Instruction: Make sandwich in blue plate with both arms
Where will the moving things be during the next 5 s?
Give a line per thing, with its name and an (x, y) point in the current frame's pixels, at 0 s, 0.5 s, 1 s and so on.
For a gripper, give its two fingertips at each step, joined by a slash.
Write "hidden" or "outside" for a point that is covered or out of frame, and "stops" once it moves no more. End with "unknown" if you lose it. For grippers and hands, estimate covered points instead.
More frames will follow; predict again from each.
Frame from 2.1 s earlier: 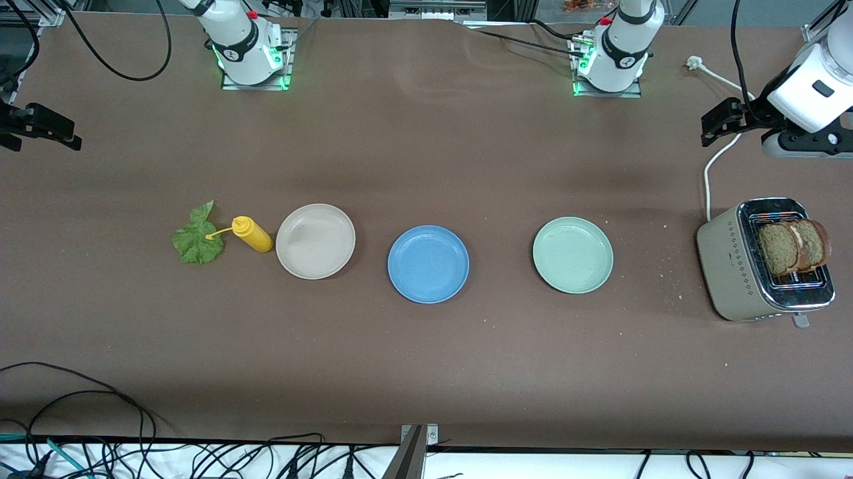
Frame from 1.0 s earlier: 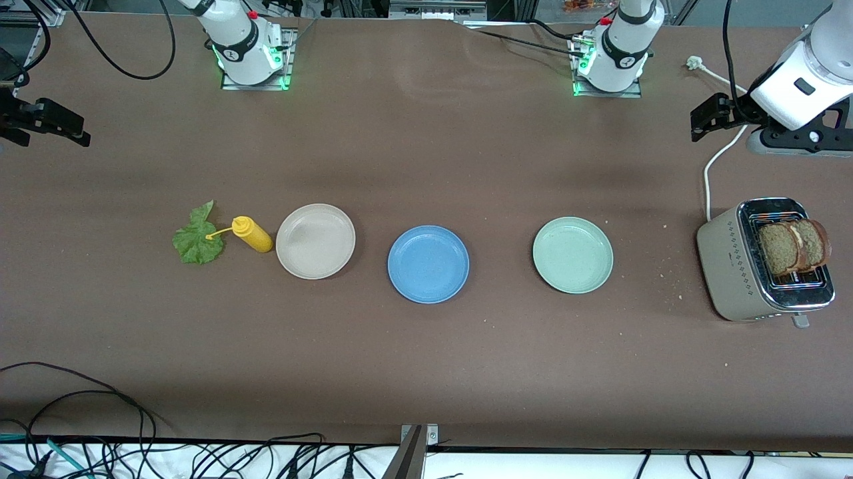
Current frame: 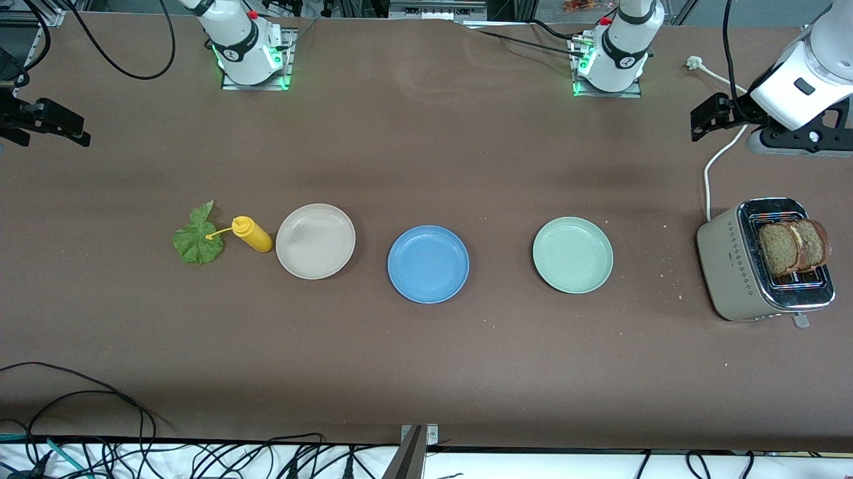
robot's left gripper: (695, 135)/(751, 138) (695, 135)/(751, 138) (695, 135)/(750, 137) (694, 134)/(750, 136) (694, 133)/(749, 136) (693, 134)/(749, 137) (694, 134)/(749, 137) (694, 134)/(749, 137) (696, 134)/(751, 137) (712, 152)/(766, 151) (720, 184)/(769, 181)

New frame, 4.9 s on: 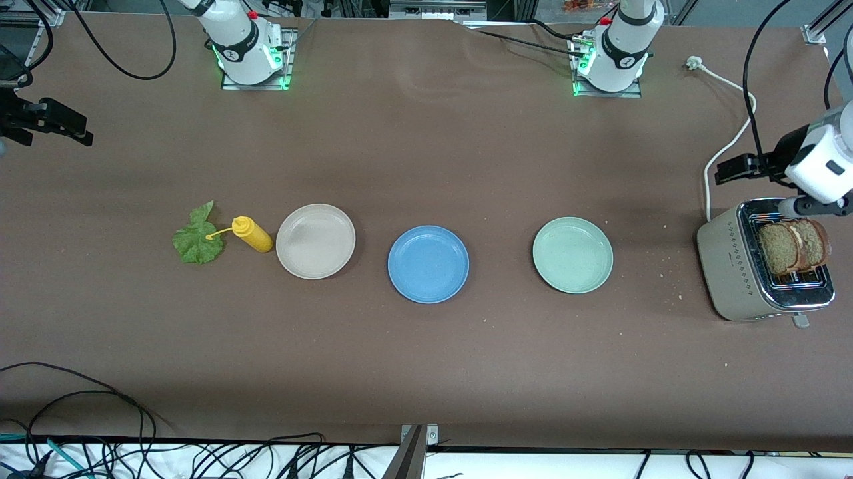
bread slice: (778, 250) (778, 250) (778, 250) (778, 250) (778, 250) (778, 250) (778, 250) (779, 250) (780, 249) (800, 224) (786, 203)
robot's left gripper: (719, 178)/(769, 175) (731, 194)/(781, 191) (747, 212)/(795, 211) (761, 231)/(806, 234) (762, 237)/(805, 241) (763, 237)/(806, 242) (765, 237)/(809, 242) (767, 239)/(808, 245) (775, 244)/(787, 246) (808, 218)/(815, 219) (824, 177)/(830, 178)

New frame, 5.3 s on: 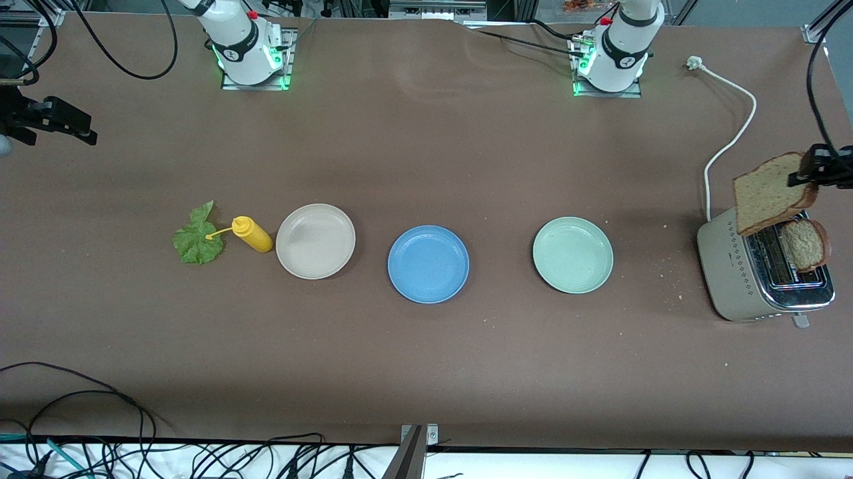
bread slice: (773, 193) (675, 192) (597, 195) (505, 208) (439, 227) (425, 246) (421, 251) (415, 252) (422, 259) (428, 261) (432, 262)
robot's left gripper: (788, 180)/(793, 182) (683, 180)/(688, 181) (604, 188)/(608, 189) (509, 198)/(513, 198) (438, 217)/(442, 217) (434, 238)/(438, 239) (427, 241)/(430, 242) (421, 242)/(424, 243) (423, 251)/(440, 256) (445, 271)/(475, 279) (472, 268)/(503, 276)
robot's right gripper: (35, 140)/(91, 140) (35, 140)/(91, 140) (35, 140)/(91, 140) (35, 140)/(91, 140) (35, 139)/(91, 140) (36, 139)/(92, 139) (36, 138)/(92, 138) (40, 134)/(95, 134) (47, 134)/(101, 134) (48, 134)/(102, 134) (62, 148)/(113, 147)

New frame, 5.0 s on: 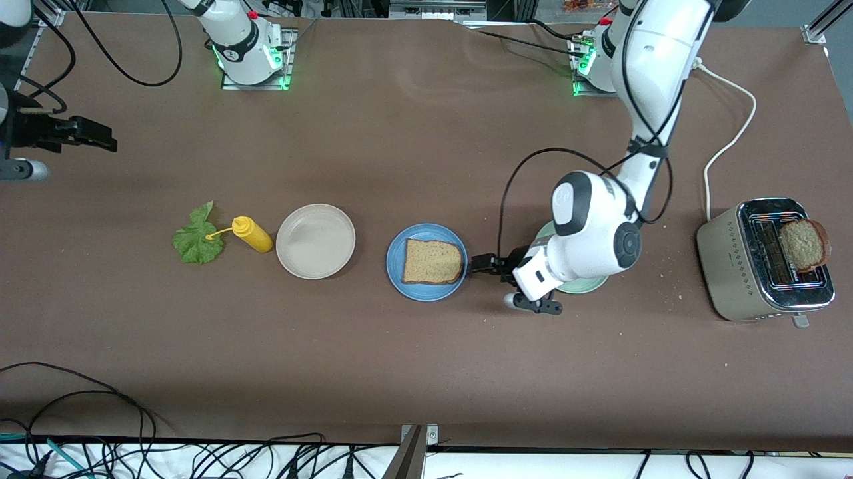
green lettuce leaf: (197, 237) (197, 237) (197, 237) (197, 236) (196, 235) (187, 234) (175, 231) (170, 216) (236, 211) (321, 224) (394, 251)
robot's left gripper: (470, 269)/(500, 276) (537, 233)/(573, 246) (618, 183)/(661, 197) (672, 149)/(722, 160) (687, 130)/(739, 132) (691, 128)/(743, 128) (709, 131)/(766, 132) (708, 154)/(765, 154) stops
robot's right gripper: (60, 146)/(112, 146) (99, 188)/(145, 186) (141, 217)/(179, 216) (165, 233)/(200, 232) (177, 234)/(202, 234) (187, 236)/(192, 236) (169, 231)/(174, 231) (149, 214)/(153, 213) (213, 202)/(217, 202) (321, 220)/(325, 221) (400, 255)/(404, 255)

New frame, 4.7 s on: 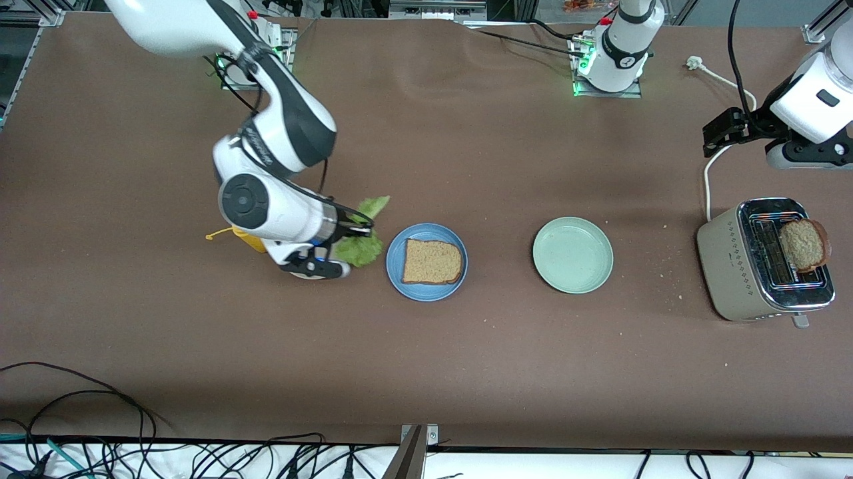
green lettuce leaf: (360, 236) (415, 262) (430, 262) stops
robot's right gripper: (357, 234)/(361, 234) (414, 262)/(419, 262) (410, 266)/(427, 265) (385, 258)/(421, 256) (309, 234)/(351, 234) (208, 205)/(256, 198) (131, 205)/(172, 185) (121, 223)/(140, 193) (170, 252)/(175, 216) (215, 266)/(215, 229) (227, 259)/(225, 223)

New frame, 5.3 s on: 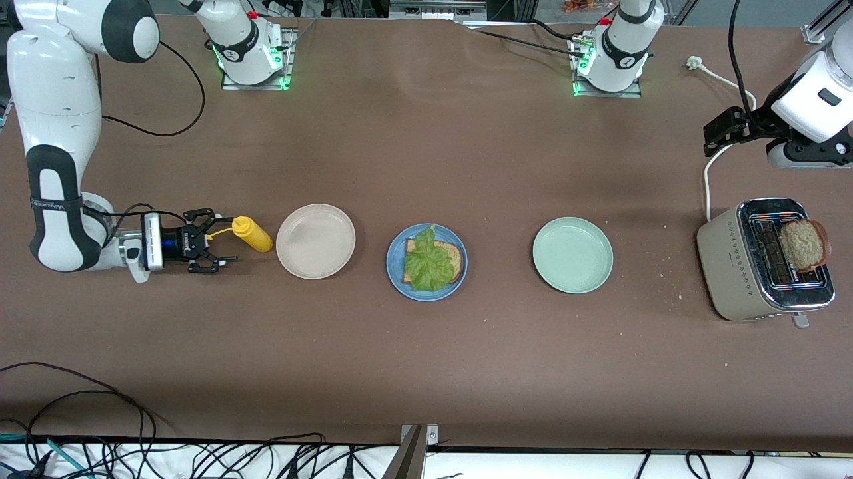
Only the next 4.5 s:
yellow mustard bottle: (252, 234) (252, 234) (251, 235) (245, 241) (270, 247) (303, 254) (327, 252) (337, 242) (333, 240) (310, 243)
robot's right gripper: (236, 256)/(233, 221) (250, 251)/(245, 215) (258, 243)/(255, 223) (251, 242)/(251, 238) (268, 252)/(268, 250) (308, 259)/(309, 258) (336, 257)/(337, 255) (355, 247)/(355, 244) (353, 248)/(353, 246) (313, 246)/(313, 243)

